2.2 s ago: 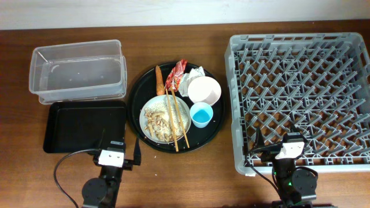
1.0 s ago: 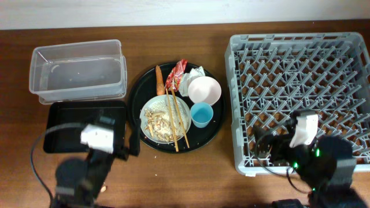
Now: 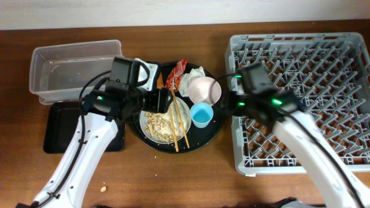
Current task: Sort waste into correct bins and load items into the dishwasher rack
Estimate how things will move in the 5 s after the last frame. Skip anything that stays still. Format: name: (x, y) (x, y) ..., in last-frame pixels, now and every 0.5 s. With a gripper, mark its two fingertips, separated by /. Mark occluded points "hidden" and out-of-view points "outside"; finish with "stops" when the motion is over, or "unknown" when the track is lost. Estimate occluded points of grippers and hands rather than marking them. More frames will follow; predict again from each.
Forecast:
blue cup: (201, 114) (196, 108) (184, 91) (188, 94) (275, 103) (319, 135) (316, 132) (316, 132) (316, 132) (316, 132) hidden
pale pink bowl: (204, 91) (204, 91) (204, 91) (204, 91) (204, 91) (204, 91) (203, 92) (213, 91) (280, 83) (327, 77) (299, 74)
robot's left gripper: (149, 95)/(170, 98) (188, 112)/(191, 113) (173, 87)/(173, 87) (179, 89)/(179, 89) (170, 86)/(181, 91) (168, 89)/(180, 93) (98, 106)/(128, 97) (82, 109)/(114, 98) stops
robot's right gripper: (221, 102)/(239, 104) (243, 113)/(264, 117) (205, 100)/(220, 92) (191, 106)/(195, 89) (281, 109)/(293, 114) (311, 115)/(327, 133) (201, 88)/(217, 89) (215, 95)/(215, 95) (316, 72)/(316, 72) (332, 76)/(332, 76) (299, 70)/(301, 70)

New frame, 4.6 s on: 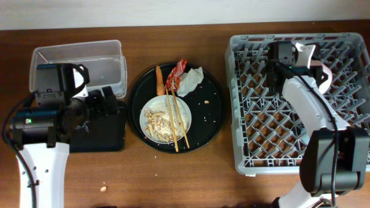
pale pink bowl: (321, 77) (293, 73) (285, 91) stops
wooden chopstick: (180, 118) (180, 118) (180, 118) (180, 118) (180, 118) (180, 118) (180, 118) (180, 118) (181, 118) (207, 89) (251, 88)
robot's left gripper: (81, 109)/(114, 98) (81, 109)/(114, 98) (81, 109)/(114, 98) (81, 109)/(114, 98) (81, 108)/(114, 98) (81, 108)/(114, 98) (157, 88)/(174, 87) (168, 105)/(181, 103) (177, 113)/(181, 111) (189, 86)/(190, 86) (251, 77)/(257, 77)
robot's right gripper: (326, 74)/(326, 74) (294, 72)/(296, 71) (240, 84)/(264, 80) (231, 102)/(270, 92) (276, 129)/(313, 128) (256, 128)/(286, 124) stops

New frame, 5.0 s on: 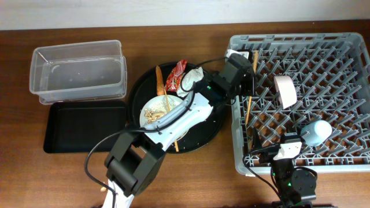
wooden chopstick: (251, 88) (247, 97) stops
wooden chopstick: (172, 120) (172, 120) (213, 87) (241, 81) (246, 99) stops
red wrapper: (176, 75) (176, 75) (176, 75) (176, 75) (176, 75) (152, 75) (92, 76) stops
crumpled white napkin: (190, 81) (190, 81) hidden hidden (190, 81) (190, 81) (188, 81) (188, 81) (132, 76) (94, 74) (95, 75)
orange carrot: (160, 81) hidden hidden (160, 81) (160, 81) (160, 81) (160, 81) (160, 81) (160, 81) (160, 81) (142, 94)
robot's left gripper: (251, 77)/(257, 77) (163, 104)/(175, 100) (176, 104)/(177, 104) (240, 76)/(254, 76) (170, 67)/(183, 69) (174, 71)/(174, 71) (143, 59)/(162, 60) (184, 78)/(201, 85) (148, 54)/(148, 54) (156, 77)/(170, 77) (148, 75)/(153, 74)

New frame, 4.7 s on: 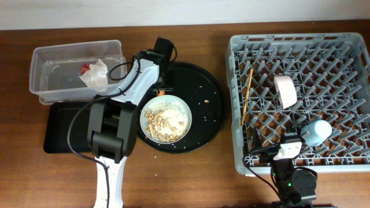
orange carrot: (160, 81) (131, 103) (102, 125) (90, 134) (90, 134) (90, 134) (90, 134) (90, 134) (90, 134) (90, 134) hidden
light grey plate: (165, 119) (165, 119) (165, 119) (166, 119) (167, 119) (146, 103) (101, 110) (100, 105) (149, 81) (244, 70) (248, 68)
rice and food scraps: (164, 121) (164, 121) (164, 121) (165, 121) (165, 121) (143, 106) (98, 116) (86, 130) stops
robot's left gripper: (156, 87)/(167, 86) (108, 89)/(115, 87) (85, 146)/(94, 131) (188, 111)/(204, 118) (190, 130)/(192, 132) (173, 107)/(173, 107) (125, 92)/(125, 92) (87, 108)/(87, 108) (172, 67)/(172, 67) (239, 69)/(248, 64) (132, 101)/(166, 114)

